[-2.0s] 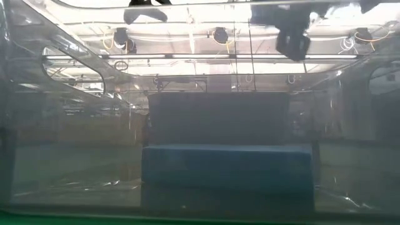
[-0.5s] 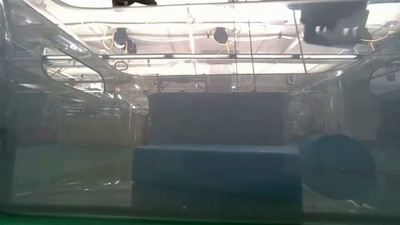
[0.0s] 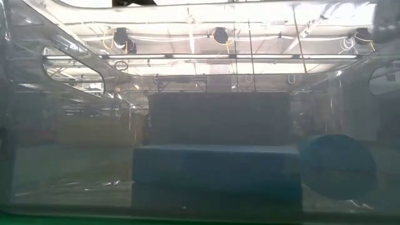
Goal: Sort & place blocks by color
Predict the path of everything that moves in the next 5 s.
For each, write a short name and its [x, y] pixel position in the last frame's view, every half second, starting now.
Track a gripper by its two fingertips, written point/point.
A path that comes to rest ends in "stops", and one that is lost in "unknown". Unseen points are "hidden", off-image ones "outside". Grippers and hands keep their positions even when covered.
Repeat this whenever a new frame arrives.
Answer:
robot's left gripper: [157, 7]/outside [158, 11]/outside [155, 15]/[159, 2] [155, 15]/[159, 3] [155, 16]/[158, 4] [153, 18]/[156, 6] [151, 19]/[155, 7] [152, 19]/[155, 7] [157, 16]/[161, 4] outside outside
robot's right gripper: outside outside outside outside outside outside outside outside outside [261, 29]/[262, 33] outside

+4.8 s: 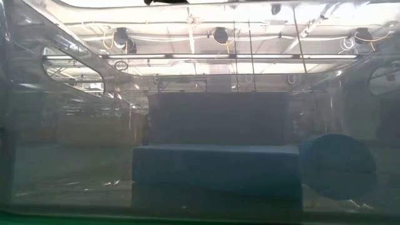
robot's left gripper: [188, 2]/outside outside outside [201, 3]/outside [199, 7]/[208, 3] [201, 10]/[204, 9] [201, 15]/[203, 14] [153, 67]/[155, 67] [107, 102]/[108, 102] [113, 120]/[115, 121] [110, 120]/[117, 121]
robot's right gripper: outside outside outside outside outside outside/[203, 2] [223, 18]/[229, 27] [265, 54]/[272, 66] [329, 80]/[339, 96] [352, 68]/[357, 89] [350, 35]/[359, 65]

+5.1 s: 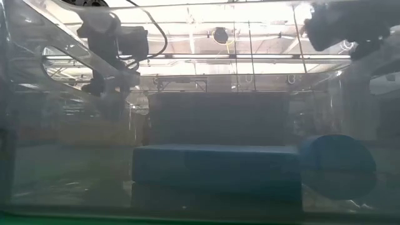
robot's left gripper: [110, 120]/[119, 120] [148, 76]/[156, 71] [164, 30]/[171, 21] [166, 19]/[173, 7] outside outside outside outside outside outside outside
robot's right gripper: [371, 34]/[378, 65] outside outside outside outside outside outside outside outside outside outside

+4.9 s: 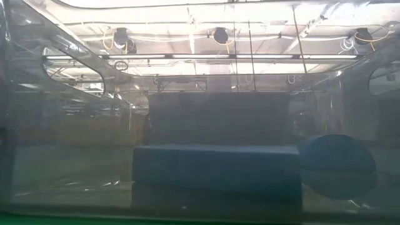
blue semicircular block: [336, 154] [336, 154] [336, 154] [336, 154] [311, 152] [284, 151] [279, 151] stops
blue triangular block: hidden hidden hidden hidden [374, 140] [363, 153] [360, 156] stops
robot's right gripper: outside outside outside outside outside/[327, 12] outside outside outside outside outside outside

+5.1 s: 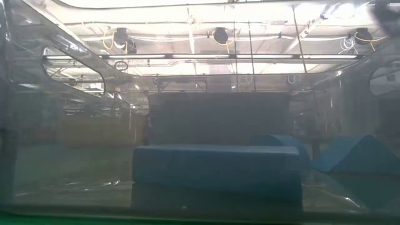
robot's left gripper: outside outside [164, 21]/[173, 17] [155, 31]/[164, 29] [151, 34]/[159, 33] [147, 35]/[154, 34] [138, 23]/[144, 19] [106, 22]/[113, 16] [112, 39]/[117, 30] [125, 57]/[128, 46] [119, 86]/[122, 76]
robot's right gripper: outside [254, 33]/[253, 38] [222, 49]/[223, 54] [211, 68]/[212, 74] [209, 93]/[210, 97] [209, 94]/[212, 101] [214, 63]/[217, 73] [233, 49]/[235, 60] [240, 40]/[243, 52] [244, 56]/[248, 67] [254, 65]/[256, 78]

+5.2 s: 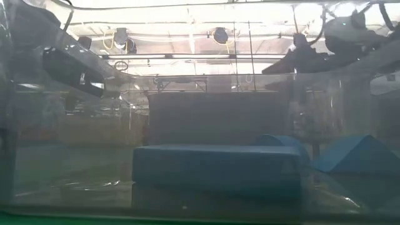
robot's left gripper: [117, 92]/[121, 82] [113, 103]/[117, 94] [108, 112]/[113, 104] [108, 112]/[112, 105] [108, 111]/[112, 104] [109, 81]/[112, 71] [107, 67]/[107, 55] [105, 61]/[105, 49] stops
robot's right gripper: [261, 69]/[263, 82] [271, 88]/[274, 100] [276, 95]/[279, 107] [276, 95]/[279, 108] [276, 95]/[279, 108] [276, 78]/[278, 92] [286, 43]/[283, 58] [296, 23]/[291, 40] [305, 11]/[298, 29] stops

